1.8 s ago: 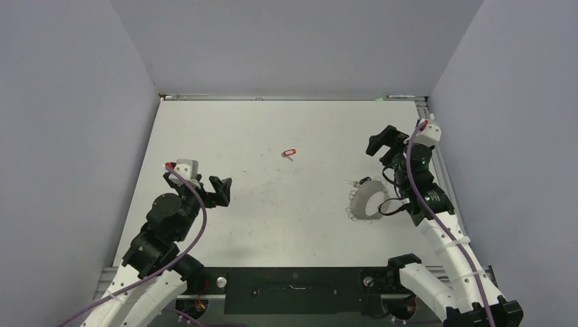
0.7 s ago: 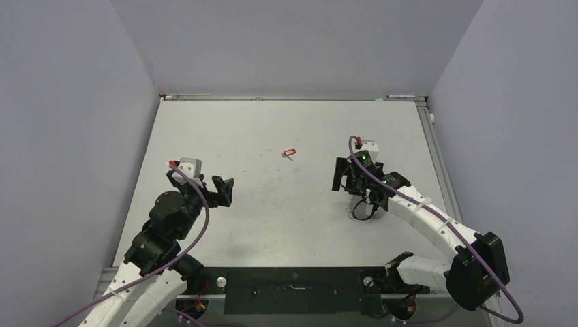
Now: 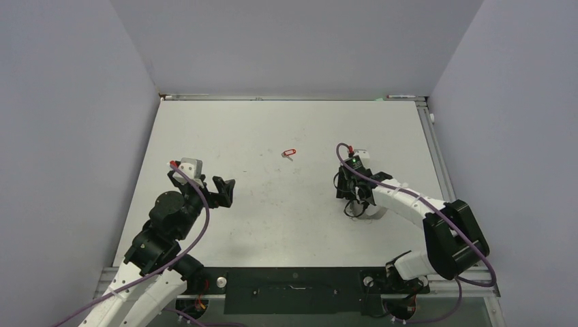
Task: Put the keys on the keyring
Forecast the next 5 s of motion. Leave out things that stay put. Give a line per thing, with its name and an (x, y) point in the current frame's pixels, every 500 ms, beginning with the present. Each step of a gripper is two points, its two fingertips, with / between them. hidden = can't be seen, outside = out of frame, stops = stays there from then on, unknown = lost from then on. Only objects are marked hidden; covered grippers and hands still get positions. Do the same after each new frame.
large metal keyring plate: (368, 200) (368, 200) (367, 199) (363, 198) (356, 197) (332, 200) (314, 205) (298, 224) (285, 242) (281, 247) (277, 250)
robot's left gripper: (204, 175)/(233, 180) (204, 175)/(233, 180) (204, 175)/(234, 180) (204, 175)/(234, 180) (208, 175)/(236, 181) (225, 177)/(249, 192) (246, 187)/(259, 209) (261, 196)/(265, 213) (270, 214)/(269, 228) (272, 222)/(271, 233) (273, 230)/(273, 232)
robot's right gripper: (341, 194)/(354, 195) (346, 195)/(352, 195) (348, 195)/(352, 195) (348, 193)/(350, 194) (348, 182)/(350, 182) (335, 181)/(337, 180) (316, 186)/(317, 186) (300, 205)/(301, 203) (285, 225)/(284, 223) (274, 234)/(274, 231) (272, 233)/(271, 230)

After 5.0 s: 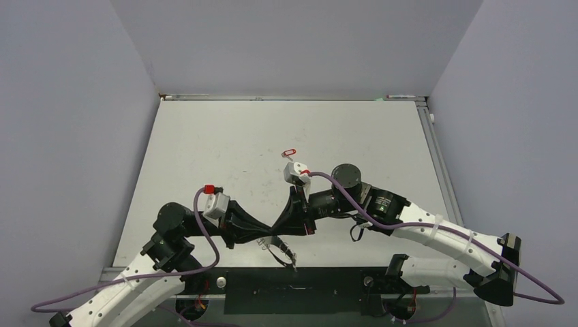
large metal keyring plate: (277, 250) (272, 244) (267, 232) (266, 231) (264, 230) (263, 228) (264, 226) (266, 226) (265, 223) (267, 224) (264, 208)
robot's left gripper: (273, 230)/(272, 232) (264, 226)/(264, 228) (259, 215)/(259, 217) (254, 209)/(254, 211) (254, 209)/(254, 211) (254, 211)/(254, 213) (257, 209)/(257, 210) (256, 214)/(257, 215) (254, 223)/(255, 224) (248, 219)/(255, 232) (241, 211)/(245, 227)
robot's right gripper: (271, 233)/(271, 230) (273, 228)/(275, 206) (276, 228)/(278, 205) (268, 243)/(269, 215) (263, 228)/(264, 223) (267, 228)/(268, 222) (269, 227)/(270, 221) (270, 228)/(271, 222) (269, 227)/(270, 221) (269, 233)/(269, 227) (270, 216)/(272, 211)

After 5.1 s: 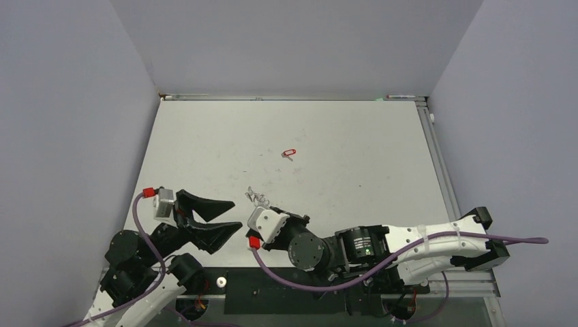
large metal keyring plate: (263, 204) (262, 209) (260, 213) (260, 213) (259, 214) (258, 215) (260, 222) (262, 231) (259, 236) (261, 234) (265, 228)
robot's left gripper: (233, 203)/(241, 221) (229, 193)/(240, 212) (240, 199)/(246, 213) (246, 198)/(249, 206) (246, 193)/(249, 200) (247, 194)/(248, 196) (245, 204)/(246, 206) (244, 217)/(245, 220) (241, 223)/(242, 225) (235, 217)/(242, 236) (244, 204)/(251, 225)
robot's right gripper: (266, 212)/(269, 207) (265, 201)/(268, 196) (258, 213)/(261, 209) (254, 210)/(257, 205) (254, 210)/(257, 206) (255, 211)/(258, 207) (258, 216)/(260, 212) (262, 227)/(263, 222) (261, 231)/(262, 226) (264, 224)/(266, 219) (266, 215)/(267, 210)

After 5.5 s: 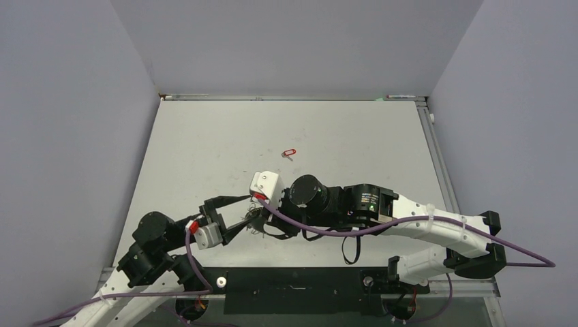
large metal keyring plate: (269, 222) (272, 224) (272, 223) (273, 221) (274, 220) (278, 219) (283, 218) (287, 218) stops
robot's left gripper: (251, 197)/(258, 215) (258, 209)/(260, 217) (258, 215)/(260, 223) (260, 216)/(262, 223) (264, 208)/(267, 213) (264, 211)/(267, 216) (265, 216)/(266, 217) (256, 203)/(257, 204) (247, 197)/(253, 200) (237, 197)/(248, 204) (237, 197)/(249, 204)
robot's right gripper: (266, 222)/(267, 217) (269, 225)/(270, 220) (270, 228)/(274, 214) (278, 222)/(288, 202) (273, 223)/(286, 213) (265, 206)/(278, 201) (266, 202)/(276, 197) (305, 197)/(317, 194) (295, 201)/(303, 198) (291, 198)/(298, 197) (289, 198)/(292, 198)

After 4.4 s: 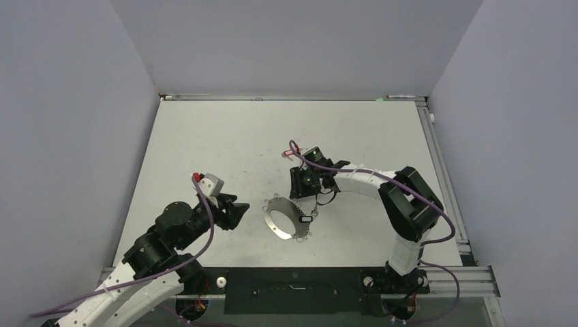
large metal keyring plate: (287, 218) (288, 217) (289, 217) (286, 219) (282, 223) (277, 229) (273, 237) (265, 241) stops
key with black tag: (307, 218) (309, 218) (312, 218) (306, 213) (294, 205) (286, 200) hidden hidden (273, 213) (284, 217) (282, 215)
robot's left gripper: (237, 197)/(248, 204) (237, 197)/(249, 204) (237, 197)/(249, 204) (240, 199)/(250, 209) (243, 200)/(251, 217) (260, 210)/(262, 224) (266, 217)/(266, 224) (266, 220)/(266, 226) stops
robot's right gripper: (291, 197)/(298, 196) (289, 198)/(293, 197) (289, 199)/(290, 199) (286, 189)/(287, 187) (280, 205)/(281, 203) (282, 218)/(283, 215) (277, 218)/(277, 214) (267, 226)/(267, 222) (265, 228)/(265, 224) (271, 228)/(273, 205) (277, 227)/(278, 213)

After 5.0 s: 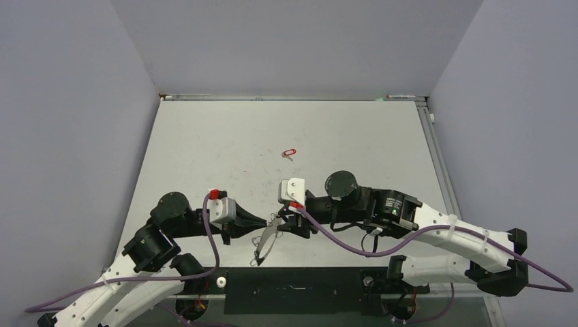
key with black tag: (282, 215) hidden hidden hidden (277, 211) (274, 205) (277, 209) (272, 212) (271, 211) (275, 204) hidden
robot's left gripper: (267, 222)/(267, 224) (269, 223)/(269, 225) (269, 223)/(270, 225) (269, 221)/(270, 229) (261, 209)/(265, 231) (267, 209)/(268, 220) (267, 212)/(268, 219) (265, 214)/(265, 220) stops
robot's right gripper: (277, 228)/(278, 214) (272, 227)/(272, 217) (270, 226)/(270, 222) (271, 228)/(271, 224) (276, 221)/(277, 218) (274, 217)/(275, 213) (269, 218)/(269, 215) (266, 219)/(266, 216) stops

